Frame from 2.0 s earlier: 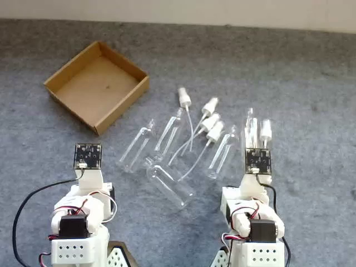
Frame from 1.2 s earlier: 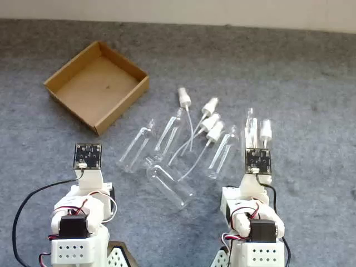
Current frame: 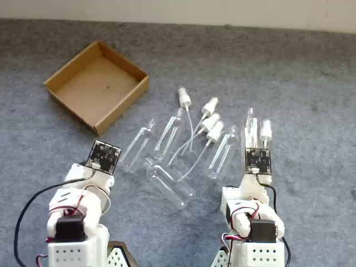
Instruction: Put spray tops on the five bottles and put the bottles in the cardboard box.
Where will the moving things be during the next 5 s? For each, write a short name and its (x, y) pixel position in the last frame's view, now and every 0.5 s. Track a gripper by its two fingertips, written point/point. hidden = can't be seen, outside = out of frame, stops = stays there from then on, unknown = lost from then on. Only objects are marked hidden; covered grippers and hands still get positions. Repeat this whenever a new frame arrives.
clear plastic bottle: (137, 147) (137, 147) (137, 147) (137, 147) (137, 147) (137, 147) (137, 147) (136, 147) (135, 142) (133, 134) (127, 147)
left gripper: (89, 166)/(93, 167) (84, 151)/(88, 154) (93, 154)/(106, 166) (115, 144)/(138, 157) (128, 138)/(156, 151) (127, 139)/(154, 151) (127, 140)/(152, 152) (127, 141)/(149, 152) (126, 137)/(147, 149) (123, 130)/(145, 142) (119, 140)/(144, 153)

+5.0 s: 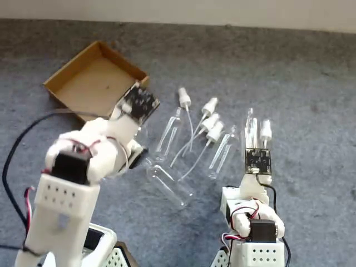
clear plastic bottle: (127, 147) (137, 150) (136, 151) (136, 153) (137, 154) (138, 155) (138, 155) (138, 155) (138, 156) (143, 157) (154, 164)
clear plastic bottle: (251, 137) (251, 137) (251, 137) (251, 137) (249, 137) (243, 137) (241, 137) (239, 136) (240, 136) (243, 137) hidden
white spray top with tube: (266, 140) (266, 140) (266, 140) (266, 140) (266, 140) (265, 140) (263, 139) (263, 138) (263, 138) (265, 136) (264, 128)
white spray top with tube: (203, 117) (203, 117) (203, 117) (203, 117) (202, 117) (198, 114) (196, 114) stops
left gripper: (119, 140)/(144, 153) (129, 136)/(160, 148) (126, 136)/(162, 146) (123, 138)/(162, 147) (123, 139)/(162, 149) (125, 141)/(162, 151) (125, 141)/(162, 151) (125, 141)/(162, 151) (125, 141)/(163, 152) (131, 142)/(168, 153) (146, 147)/(180, 161)
right gripper: (243, 187)/(247, 187) (265, 167)/(270, 167) (278, 149)/(284, 149) (275, 140)/(287, 142) (266, 137)/(284, 140) (260, 134)/(279, 136) (260, 130)/(277, 134) (260, 129)/(274, 133) (260, 129)/(272, 133) (262, 126)/(274, 130) (259, 119)/(273, 123)

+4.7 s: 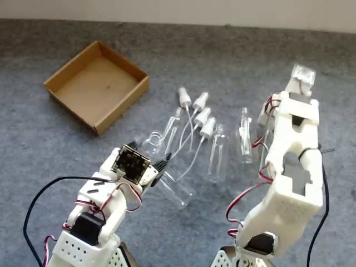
clear plastic bottle: (145, 157) (160, 168) (174, 178) (186, 186) (186, 185) (186, 185) (186, 182) (185, 178) (185, 175) stops
white spray top with tube: (267, 135) (262, 124) (257, 113) (251, 106) (244, 113) (232, 113) (219, 121) (209, 136) (203, 150) (198, 155) (194, 156)
left gripper: (135, 142)/(171, 153) (153, 151)/(187, 167) (171, 161)/(203, 181) (185, 168)/(215, 192) (184, 168)/(216, 191) (183, 168)/(216, 190) (182, 165)/(215, 188) (180, 161)/(214, 183) (179, 159)/(213, 180) (178, 157)/(213, 177) (177, 156)/(213, 175)
right gripper: (264, 125)/(275, 128) (255, 116)/(272, 120) (247, 108)/(268, 112) (238, 102)/(261, 106) (229, 108)/(252, 111) (217, 110)/(241, 110) (206, 119)/(230, 117) (197, 135)/(220, 132) (194, 150)/(217, 145) (186, 160)/(211, 146) (186, 164)/(211, 145)

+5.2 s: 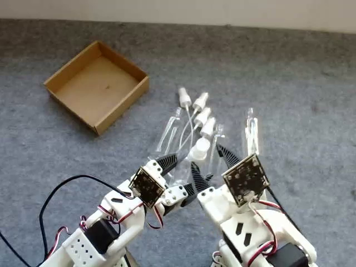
clear plastic bottle: (184, 173) (170, 156) (151, 141) (127, 124) (112, 105) (137, 96) (168, 99) (182, 106) (168, 108) (134, 91) (101, 64)
white spray top with tube: (195, 156) (181, 135) (159, 119) (128, 103) (107, 84) (139, 70) (173, 73) (183, 81) (159, 91) (122, 77) (90, 48)
left gripper: (177, 156)/(213, 175) (159, 144)/(196, 155) (139, 129)/(178, 135) (110, 114)/(154, 110) (89, 96)/(140, 86) (119, 85)/(165, 83) (153, 89)/(195, 91) (166, 97)/(208, 99) (150, 100)/(194, 99) (115, 87)/(158, 81) (84, 62)/(121, 55)
right gripper: (192, 162)/(217, 145) (214, 151)/(241, 140) (206, 141)/(218, 135) (190, 135)/(194, 133) (167, 138)/(170, 136) (158, 139)/(162, 136) (158, 139)/(162, 136) (159, 139)/(163, 136) (167, 138)/(171, 136) (171, 140)/(174, 137) (171, 141)/(175, 139)

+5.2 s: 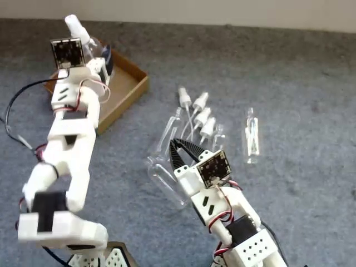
white spray top with tube: (81, 36) (83, 36) (86, 35) (88, 35) (87, 36) stops
left gripper: (77, 51)/(109, 46) (79, 50)/(109, 45) (80, 49)/(109, 45) (82, 48)/(108, 44) (81, 50)/(112, 51) (80, 52)/(116, 57) (75, 53)/(110, 57) (70, 57)/(108, 57) (62, 80)/(110, 82) (114, 107)/(153, 116) (149, 126)/(180, 140)
right gripper: (171, 141)/(175, 139) (171, 142)/(175, 139) (171, 143)/(175, 140) (171, 144)/(175, 141) (171, 144)/(175, 141) (171, 144)/(175, 141) (171, 144)/(175, 141) (177, 144)/(181, 142) (209, 133)/(212, 131) (221, 127)/(224, 125) (228, 123)/(231, 122)

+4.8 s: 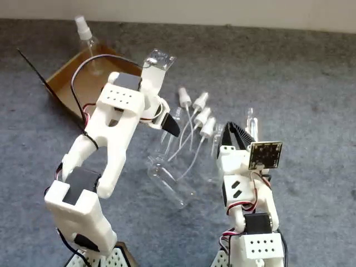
clear plastic bottle: (168, 136) (168, 136) (164, 133) (160, 126) (157, 107) (163, 121) (151, 142) (144, 146) (136, 140) (124, 135) (116, 131)
left gripper: (146, 123)/(179, 137) (153, 130)/(183, 144) (155, 131)/(176, 144) (151, 128)/(169, 138) (149, 107)/(170, 116) (151, 123)/(176, 136) (142, 141)/(168, 155) (135, 140)/(163, 151) (128, 136)/(157, 144) (114, 132)/(143, 137) (104, 128)/(134, 131)
right gripper: (228, 123)/(231, 122) (228, 123)/(231, 122) (228, 123)/(231, 122) (228, 123)/(231, 122) (228, 123)/(231, 122) (228, 126)/(231, 125) (227, 137)/(231, 136) (234, 125)/(238, 123) (224, 112)/(230, 111) (204, 111)/(219, 107) (191, 110)/(211, 105)

